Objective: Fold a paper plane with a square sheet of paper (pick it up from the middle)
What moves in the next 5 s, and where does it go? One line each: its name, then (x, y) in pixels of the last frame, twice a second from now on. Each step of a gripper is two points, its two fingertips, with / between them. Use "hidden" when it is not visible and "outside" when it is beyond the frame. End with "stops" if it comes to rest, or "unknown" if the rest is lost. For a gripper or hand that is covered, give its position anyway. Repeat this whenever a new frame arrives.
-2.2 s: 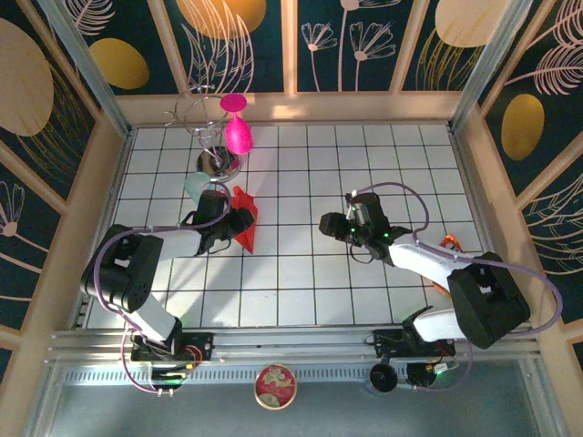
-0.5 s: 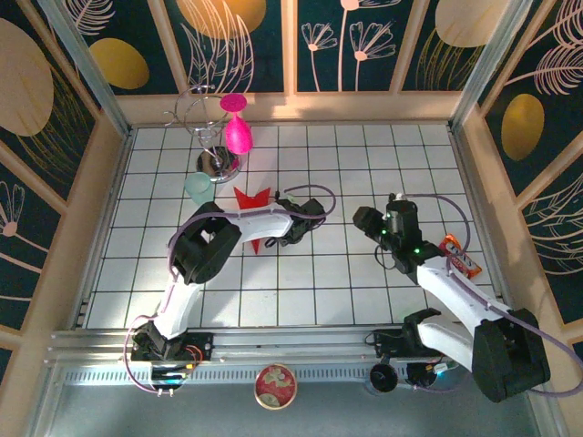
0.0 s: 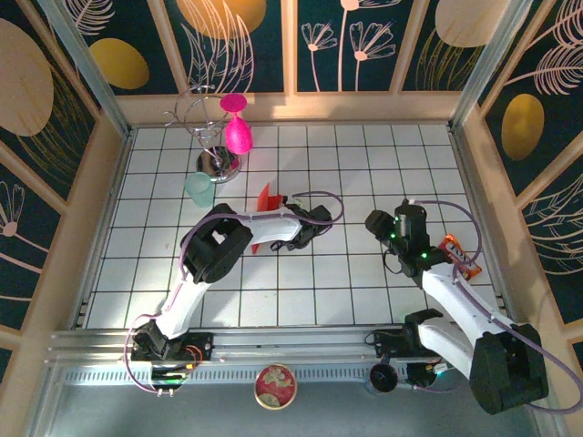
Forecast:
red folded paper: (264, 215) (265, 217) (268, 219) (272, 221) (273, 222) (289, 226) (298, 229) stops
robot's left gripper: (265, 222)/(269, 225) (279, 225)/(290, 228) (283, 218)/(300, 217) (258, 224)/(275, 219) (256, 227)/(272, 222) (272, 234)/(283, 230) (287, 238)/(292, 236) (287, 238)/(291, 237) (287, 238)/(291, 237) (287, 238)/(291, 237) (286, 234)/(292, 232)
robot's right gripper: (371, 217)/(383, 225) (371, 217)/(382, 226) (351, 223)/(365, 231) (329, 223)/(342, 230) (327, 222)/(340, 230) (323, 224)/(335, 234) (312, 235)/(321, 243) (308, 242)/(313, 247) (304, 240)/(309, 245) (301, 235)/(305, 239) (303, 238)/(303, 238)

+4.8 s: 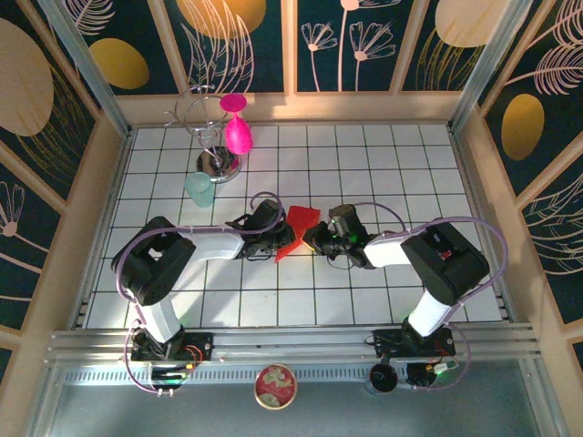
red folded paper: (299, 229) (306, 219) (315, 222) (315, 224) (315, 225) (315, 226) (316, 227) (321, 231) (325, 235) stops
robot's left gripper: (286, 238)/(291, 236) (292, 230)/(304, 230) (295, 230)/(310, 236) (300, 235)/(310, 242) (299, 238)/(310, 247) (301, 236)/(312, 245) (304, 237)/(311, 243) (306, 239)/(308, 241) (308, 248)/(308, 249) (317, 247)/(317, 247) (319, 249)/(319, 249)
robot's right gripper: (302, 238)/(304, 240) (311, 227)/(311, 227) (320, 229)/(320, 229) (318, 231)/(318, 231) (316, 233)/(317, 233) (319, 231)/(319, 231) (317, 232)/(317, 232) (321, 223)/(329, 235) (336, 211)/(348, 221) (339, 220)/(353, 229) (338, 229)/(353, 236)

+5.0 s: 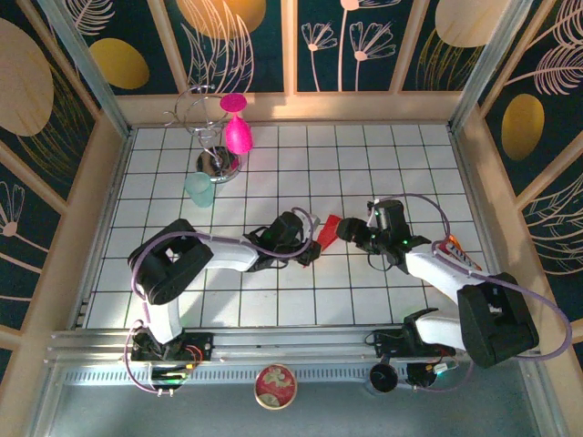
robot's left gripper: (319, 249)/(319, 249) (317, 251)/(317, 251) (318, 251)/(319, 250) (317, 250)/(320, 250) (314, 248)/(321, 247) (306, 245)/(316, 245) (307, 251)/(316, 251) stops
robot's right gripper: (338, 229)/(353, 236) (331, 235)/(346, 241) (327, 233)/(343, 239) (326, 234)/(342, 240) (326, 234)/(342, 240) (326, 234)/(342, 241) (326, 234)/(342, 241) (326, 234)/(343, 241) (326, 235)/(343, 241) (324, 225)/(341, 231) (317, 228)/(324, 231)

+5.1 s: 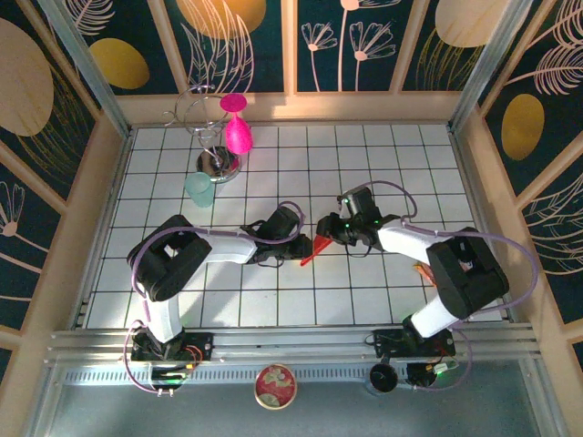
robot's left gripper: (306, 251)/(310, 251) (306, 251)/(309, 251) (306, 250)/(309, 250) (302, 240)/(307, 240) (314, 247)/(314, 247) (315, 247)/(315, 247) (315, 249)/(315, 249) (311, 253)/(311, 253) (304, 262)/(304, 262) (290, 269)/(290, 269) (306, 254)/(306, 254)
robot's right gripper: (317, 230)/(323, 232) (316, 234)/(321, 237) (316, 235)/(321, 237) (317, 236)/(320, 237) (318, 236)/(319, 237) (319, 236)/(319, 237) (319, 237)/(320, 238) (318, 237)/(319, 237) (317, 237)/(317, 237) (316, 237)/(316, 237) (310, 240)/(311, 240)

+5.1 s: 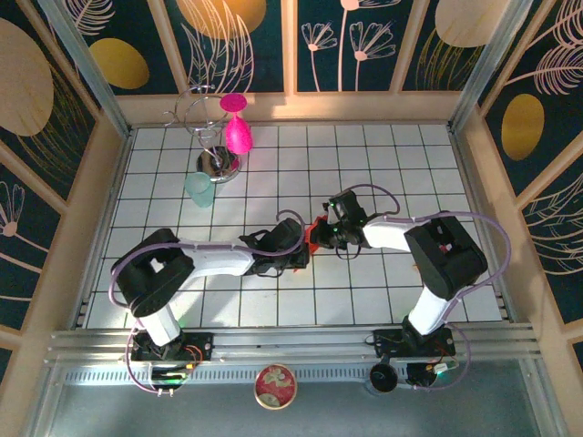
robot's right gripper: (310, 239)/(311, 240) (313, 230)/(319, 231) (321, 223)/(338, 226) (323, 227)/(333, 229) (327, 228)/(334, 229) (327, 227)/(333, 229) (327, 227)/(333, 228) (327, 227)/(333, 228) (325, 222)/(330, 223) (312, 234)/(314, 235) (322, 237)/(323, 237)

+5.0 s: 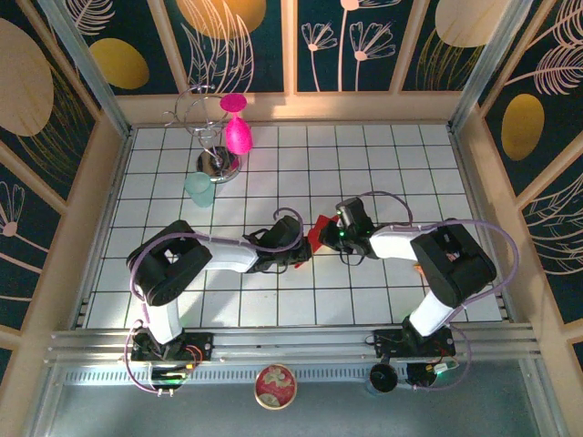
robot's left gripper: (307, 253)/(307, 253) (304, 256)/(304, 256) (304, 256)/(304, 256) (304, 256)/(304, 256) (304, 255)/(304, 255) (303, 256)/(303, 256) (311, 244)/(312, 244) (312, 247)/(312, 247) (308, 260)/(308, 260) (307, 268)/(307, 268) (299, 279)/(299, 279)
robot's right gripper: (322, 236)/(323, 237) (347, 222)/(348, 222) (326, 226)/(327, 226) (339, 221)/(340, 222) (337, 211)/(338, 211) (320, 236)/(320, 236) (319, 233)/(319, 233) stops

